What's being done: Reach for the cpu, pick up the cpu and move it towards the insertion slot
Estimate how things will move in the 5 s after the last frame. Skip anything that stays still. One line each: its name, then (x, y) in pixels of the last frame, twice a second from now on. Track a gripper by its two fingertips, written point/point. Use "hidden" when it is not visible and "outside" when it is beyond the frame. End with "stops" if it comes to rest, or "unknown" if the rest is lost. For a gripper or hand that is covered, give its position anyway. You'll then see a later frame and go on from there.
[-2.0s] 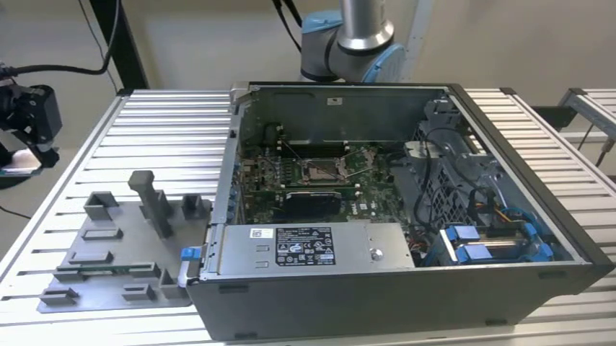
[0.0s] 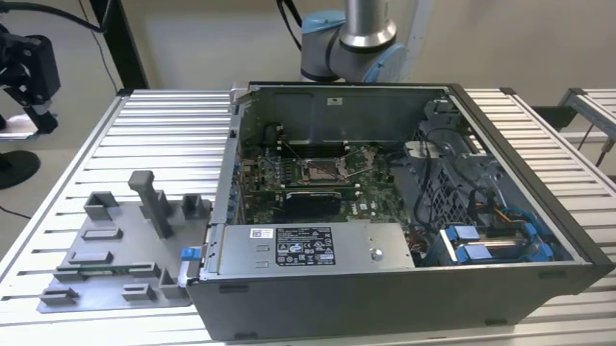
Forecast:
square silver cpu: (17, 127) (37, 127) (56, 126) (75, 126) (90, 126) (107, 127) (122, 127) (139, 127) (158, 126) (178, 126) (198, 126)
gripper: (30, 129)/(30, 129) (48, 130)/(48, 130) (65, 130)/(65, 130) (85, 130)/(85, 130) (103, 130)/(103, 130) (120, 131)/(120, 131) (136, 131)/(136, 131) (151, 131)/(151, 131) (171, 132)/(171, 132) (191, 132)/(191, 132) (211, 133)/(211, 133)

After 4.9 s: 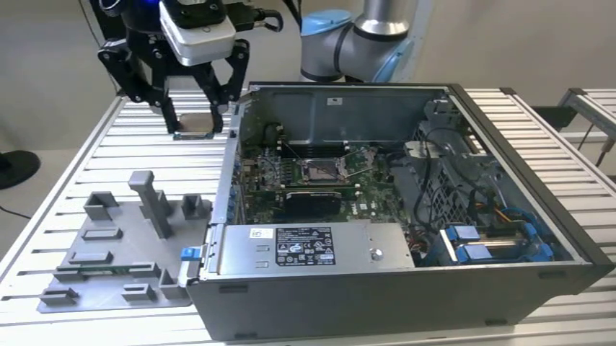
square silver cpu: (194, 126) (214, 126) (234, 126) (254, 126) (274, 127) (291, 127) (306, 126) (321, 126) (330, 126) (335, 126) (340, 127)
gripper: (207, 133)/(207, 133) (226, 133)/(226, 133) (245, 134)/(245, 134) (264, 134)/(264, 134) (283, 134)/(283, 134) (301, 135)/(301, 135) (317, 135)/(317, 135) (329, 135)/(329, 135) (335, 136)/(335, 136) stops

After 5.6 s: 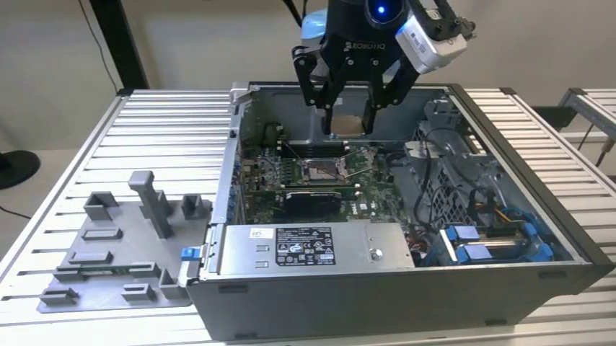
square silver cpu: (346, 127) (347, 124) (347, 121) (347, 118) (346, 115) (344, 111) (341, 108) (340, 105) (338, 102) (337, 99) (336, 97)
gripper: (352, 137)/(352, 137) (357, 136)/(357, 136) (355, 133)/(355, 133) (352, 128)/(352, 128) (350, 123)/(350, 123) (347, 119)/(347, 119) (345, 115)/(345, 115) (343, 111)/(343, 111) (341, 108)/(341, 108) (340, 105)/(340, 105) (339, 101)/(339, 101)

